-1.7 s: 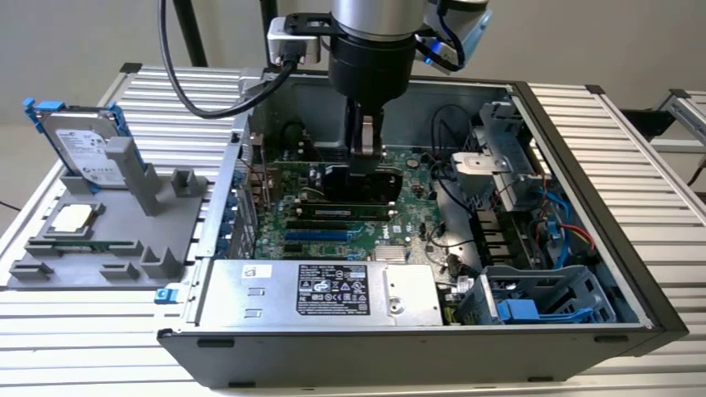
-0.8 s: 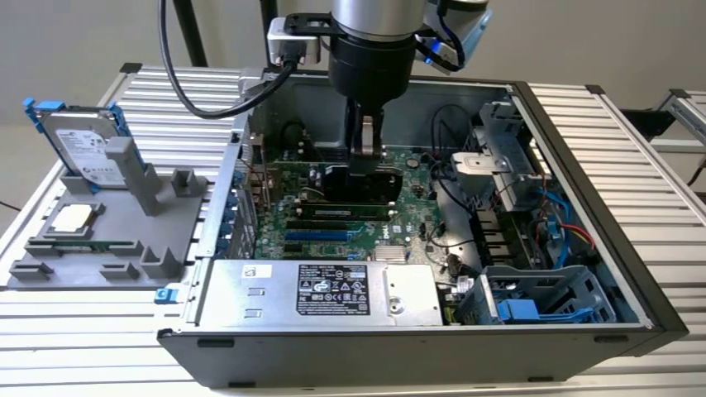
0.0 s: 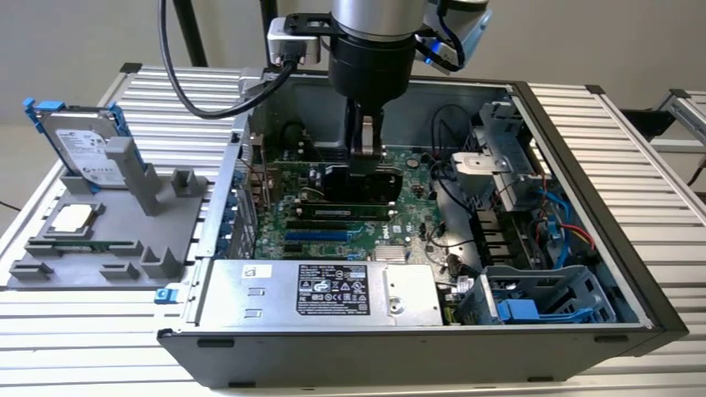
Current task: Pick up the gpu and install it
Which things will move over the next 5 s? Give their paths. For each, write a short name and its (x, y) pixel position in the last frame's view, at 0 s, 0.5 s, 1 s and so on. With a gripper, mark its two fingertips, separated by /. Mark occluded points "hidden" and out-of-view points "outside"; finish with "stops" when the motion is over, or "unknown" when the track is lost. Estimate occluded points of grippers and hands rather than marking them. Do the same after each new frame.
black graphics card: (338, 183) (337, 186) (337, 189) (336, 191) (336, 191) (335, 194) (333, 198) (331, 203) (327, 206) (323, 209) (319, 212)
gripper: (354, 180)/(354, 180) (354, 182)/(354, 182) (354, 186)/(354, 186) (354, 187)/(354, 187) (354, 187)/(354, 187) (353, 189)/(353, 189) (352, 193)/(352, 193) (349, 199)/(349, 199) (344, 203)/(344, 203) (339, 207)/(339, 207) (336, 209)/(336, 209)

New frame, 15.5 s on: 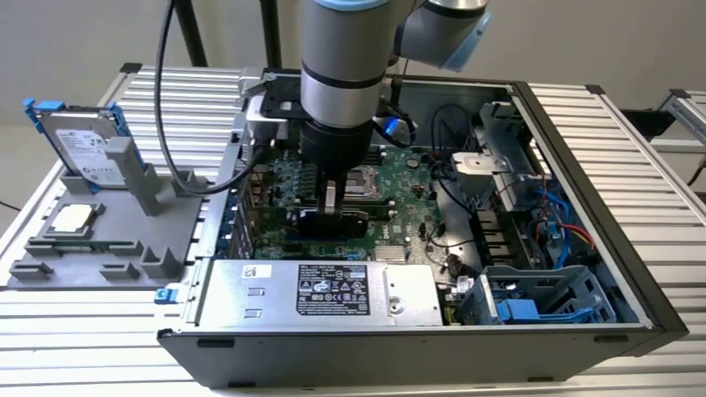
gripper: (326, 221)/(326, 221) (326, 222)/(326, 222) (326, 225)/(326, 225) (326, 225)/(326, 225) (326, 225)/(326, 225) (326, 225)/(326, 225) (328, 196)/(325, 246) (328, 190)/(325, 240) (328, 178)/(326, 229) (328, 176)/(326, 221) (327, 203)/(327, 203)

